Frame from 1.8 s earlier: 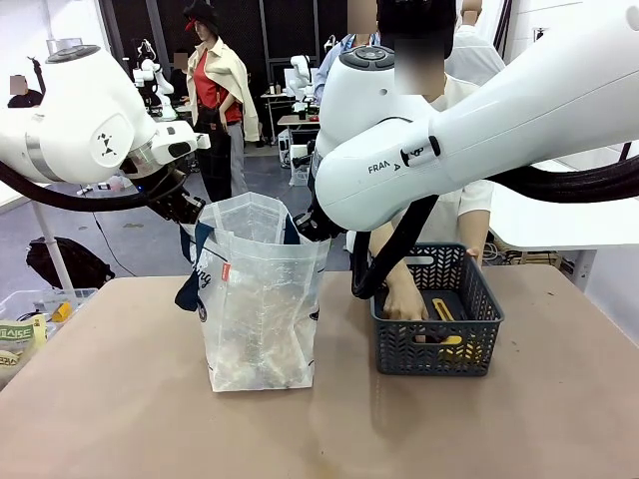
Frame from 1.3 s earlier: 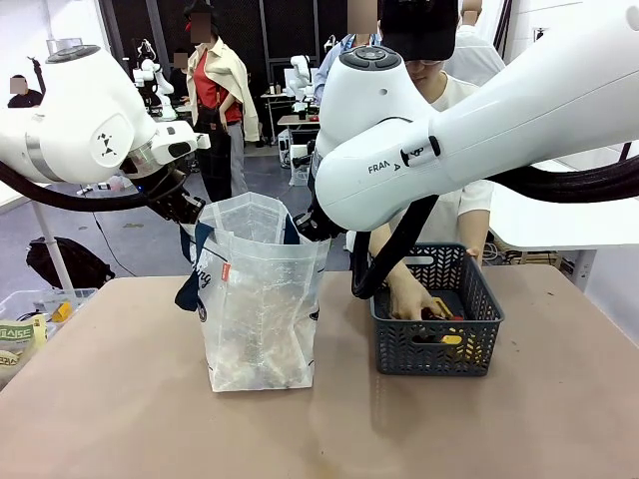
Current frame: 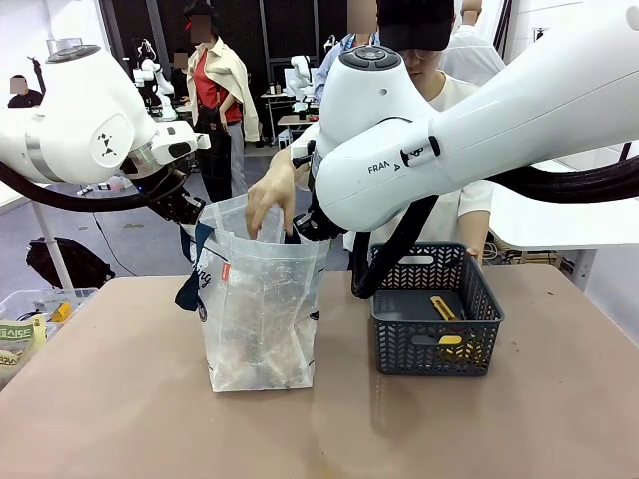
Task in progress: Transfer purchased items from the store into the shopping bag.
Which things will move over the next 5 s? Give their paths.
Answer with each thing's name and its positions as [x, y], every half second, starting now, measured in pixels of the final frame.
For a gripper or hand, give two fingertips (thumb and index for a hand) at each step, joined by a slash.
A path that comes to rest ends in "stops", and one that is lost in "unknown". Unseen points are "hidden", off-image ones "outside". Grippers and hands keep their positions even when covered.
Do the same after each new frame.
yellow and black utility knife: [446, 314] [446, 314] [447, 315] [447, 318] [445, 319] [434, 315] [418, 308] [401, 300] [394, 297] stops
yellow hand tool: [456, 346] [456, 346] [456, 346] [456, 346] [456, 346] [450, 329] [439, 300] [428, 272] [349, 217] [280, 226] [271, 298]
red and black hand tool: [266, 289] [264, 366] stops
hand on the left: [290, 234]/[254, 237] outside [443, 312]/[457, 319] [450, 320]/[462, 324] [443, 332]/[457, 336] [436, 324]/[445, 330] [429, 298]/[428, 306] [423, 273]/[411, 282] [351, 218]/[340, 225] [286, 222]/[274, 229] [333, 250]/[321, 260]

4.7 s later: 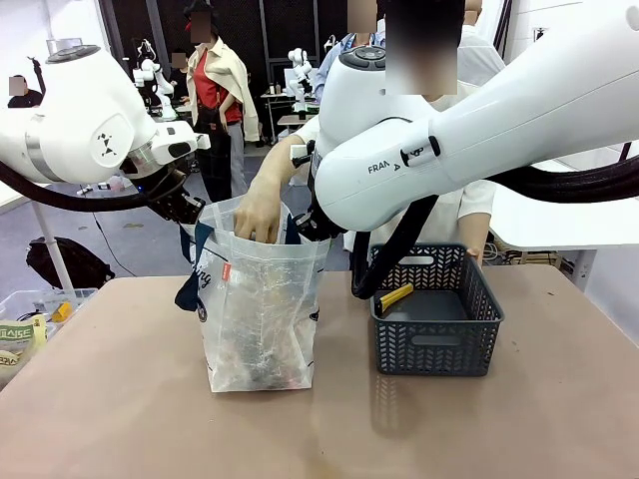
translucent white shopping bag: [257, 294] [257, 294] [257, 294] [257, 294] [257, 294] [257, 294] [257, 294] [257, 295] [254, 300] [251, 303] [249, 305]
dark gray plastic basket: [435, 310] [435, 310] [435, 310] [435, 310] [435, 310] [435, 310] [435, 310] [435, 310] [427, 273] [434, 241] [466, 219]
yellow and black utility knife: [394, 297] [394, 297] [394, 297] [394, 297] hidden hidden [247, 349] stops
yellow hand tool: [267, 251] [274, 329] [278, 360] stops
hand on the left: [274, 244]/[260, 252] [373, 254]/[362, 265] [428, 295]/[424, 308] [421, 310]/[420, 322] [366, 254]/[360, 262] [312, 199]/[301, 202] [316, 201]/[307, 208] [372, 254]/[368, 273] [366, 240]/[363, 259] [361, 231]/[359, 250] outside
hand on the right: [468, 250]/[478, 269] [468, 250]/[479, 269] [468, 250]/[480, 270] [468, 250]/[480, 270] [468, 250]/[480, 270] [468, 250]/[480, 270] [468, 250]/[480, 270] [466, 250]/[477, 269] [443, 218]/[455, 233] [438, 195]/[452, 207] [458, 185]/[476, 197]
robot's left gripper: [194, 233]/[193, 233] [194, 233]/[193, 233] [194, 233]/[193, 233] [194, 233]/[193, 233] [194, 233]/[193, 233] [194, 233]/[193, 233] [194, 233]/[193, 233] [195, 234]/[194, 234] [219, 239]/[218, 239] [234, 244]/[234, 244] [237, 246]/[236, 246]
robot's right gripper: [322, 247]/[321, 247] [322, 247]/[321, 247] [322, 247]/[321, 247] [322, 247]/[321, 247] [322, 247]/[321, 247] [322, 247]/[321, 247] [322, 247]/[321, 247] [318, 248]/[317, 248] [298, 253]/[297, 254] [283, 252]/[282, 252] [265, 254]/[265, 255]

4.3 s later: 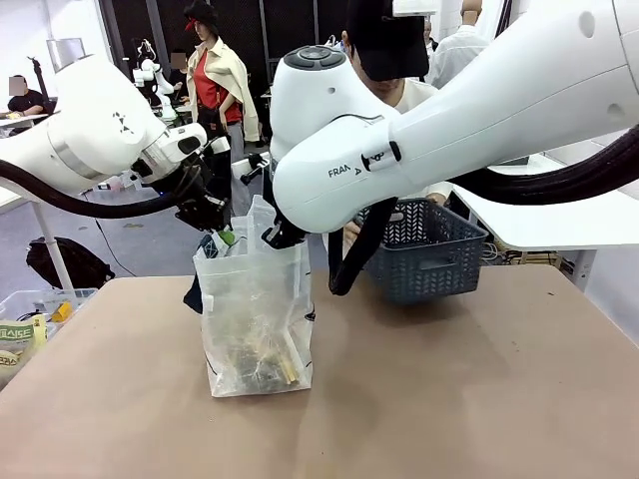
translucent white shopping bag: [253, 302] [250, 305] [247, 307] [244, 309] stops
dark gray plastic basket: [421, 250] [453, 228] [486, 206] [520, 187] [561, 187] [571, 194] stops
hand on the left: [361, 231]/[359, 250] outside outside outside outside outside outside [512, 176]/[515, 185] [512, 176]/[515, 185] [512, 176]/[515, 185] outside
hand on the right: [429, 199]/[442, 211] [450, 189]/[467, 201] [471, 179]/[491, 191] [495, 171]/[518, 183] [536, 172]/[559, 187] [559, 190]/[580, 199] [555, 194]/[574, 203] [555, 199]/[569, 206] stops
robot's left gripper: [230, 241]/[229, 241] [236, 246]/[235, 246] [241, 246]/[240, 246] [244, 249]/[244, 249] [248, 252]/[247, 253] [251, 251]/[245, 255] [253, 245]/[242, 256] [255, 242]/[245, 256] [257, 240]/[249, 255] [259, 233]/[252, 251] [258, 232]/[253, 250]
robot's right gripper: [291, 253]/[290, 254] [272, 251]/[272, 252] [259, 256]/[258, 257] [246, 263]/[245, 264] [236, 267]/[236, 268] [234, 268]/[234, 269] stops

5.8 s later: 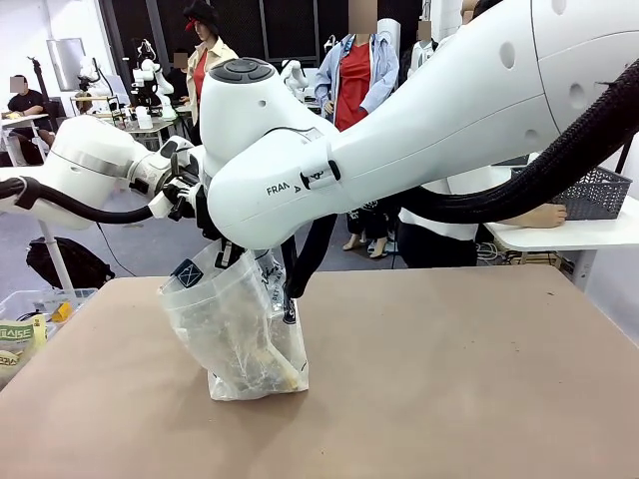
hand on the right: [553, 202]/[566, 208] [553, 202]/[566, 208] [553, 202]/[566, 208] [554, 201]/[566, 208] [556, 197]/[566, 208] [558, 195]/[566, 208] [559, 197]/[566, 208] [559, 199]/[566, 208] [559, 201]/[566, 209] [555, 203]/[564, 210] [548, 238]/[552, 250]
robot's left gripper: [259, 222]/[256, 243] [258, 219]/[256, 240] [258, 216]/[257, 239] [259, 219]/[257, 239] [258, 233]/[257, 237] [258, 235]/[258, 236] stops
robot's right gripper: [232, 269]/[231, 270] [231, 269]/[231, 270] [230, 269]/[230, 270] [231, 270]/[231, 271] [233, 270]/[233, 271] [233, 270]/[233, 271] [233, 269]/[231, 273] [235, 246]/[225, 269] [259, 186]/[234, 216] [421, 108]/[384, 130] [615, 138]/[558, 155]

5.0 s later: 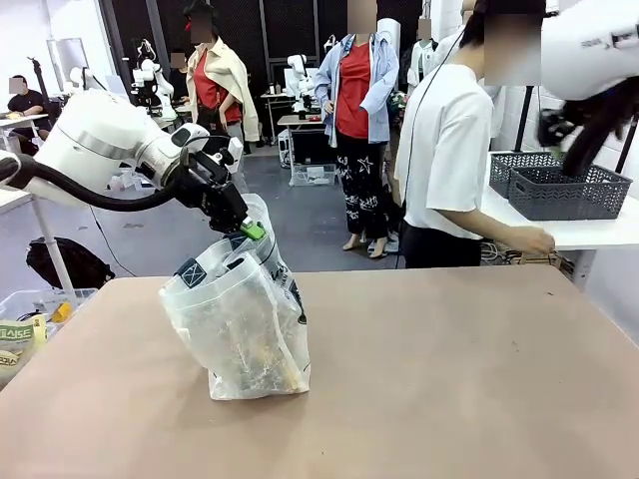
translucent white shopping bag: [241, 307] [242, 307] [241, 304] [226, 288] [174, 271] [121, 266] [105, 282] [112, 291] [111, 288] [109, 284] [108, 282]
yellow and black utility knife: [243, 355] [243, 355] [243, 355] hidden hidden hidden hidden hidden hidden hidden [112, 326]
yellow hand tool: [276, 365] [276, 364] [273, 359] [260, 335] [211, 311] [162, 307] [141, 324] [148, 328] stops
red and black hand tool: [257, 373] [257, 373] [257, 373] hidden hidden hidden hidden hidden hidden hidden [131, 339]
robot's left gripper: [261, 239]/[261, 240] [264, 242]/[263, 243] [259, 236]/[259, 236] [216, 202]/[215, 201] [157, 184]/[156, 184] [101, 174]/[100, 174] [92, 195]/[91, 194] [99, 198]/[92, 197] [115, 169]/[92, 165] [192, 179]/[163, 163] [259, 259]/[235, 237]
robot's right gripper: [615, 138]/[558, 155] outside/[635, 201] outside/[636, 212] stops

